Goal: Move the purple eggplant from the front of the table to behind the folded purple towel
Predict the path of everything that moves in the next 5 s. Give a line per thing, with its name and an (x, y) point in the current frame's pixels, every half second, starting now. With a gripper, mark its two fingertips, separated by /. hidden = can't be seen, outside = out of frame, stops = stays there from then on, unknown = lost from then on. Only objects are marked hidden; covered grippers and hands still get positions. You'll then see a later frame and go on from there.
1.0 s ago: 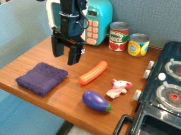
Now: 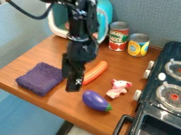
purple toy eggplant: (96, 101) (96, 101) (96, 101) (96, 101) (95, 100) (94, 99) (75, 64) (56, 43) (44, 40) (43, 46) (42, 50)
black robot gripper: (67, 78)/(73, 91) (77, 82)/(79, 95) (88, 86)/(85, 100) (96, 90)/(90, 104) (96, 93)/(92, 107) (96, 95)/(94, 109) (73, 64)/(79, 72) (52, 44)/(63, 49) (40, 41)/(52, 45) (38, 47)/(50, 51) (38, 51)/(49, 55)

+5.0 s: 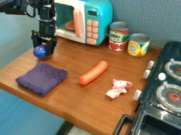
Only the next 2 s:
purple toy eggplant: (42, 50) (41, 53) (41, 54) (39, 54) (41, 54)
black robot gripper: (38, 51)/(49, 55) (38, 51)/(51, 55) (38, 52)/(50, 57) (38, 38)/(51, 42) (52, 50)/(66, 56)

